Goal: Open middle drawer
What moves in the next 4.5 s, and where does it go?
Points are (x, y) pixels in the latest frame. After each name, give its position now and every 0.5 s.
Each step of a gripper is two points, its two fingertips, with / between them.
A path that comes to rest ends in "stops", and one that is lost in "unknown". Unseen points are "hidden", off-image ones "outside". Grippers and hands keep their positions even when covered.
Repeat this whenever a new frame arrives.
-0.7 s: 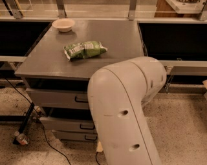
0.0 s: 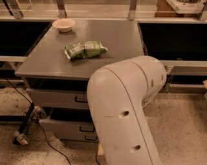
gray drawer with black handle: (85, 122) (85, 124) (85, 126) (85, 127) (85, 128) (85, 129) (85, 130) (85, 131) (85, 131) (85, 134)
robot gripper: (101, 122)/(99, 154) (104, 125)/(102, 158) (107, 128)/(105, 163) (107, 130)/(107, 164) (108, 132)/(109, 164) (109, 134)/(111, 164) (109, 135)/(112, 164) (109, 137)/(112, 164) (110, 139)/(114, 164) (112, 146)/(116, 164)

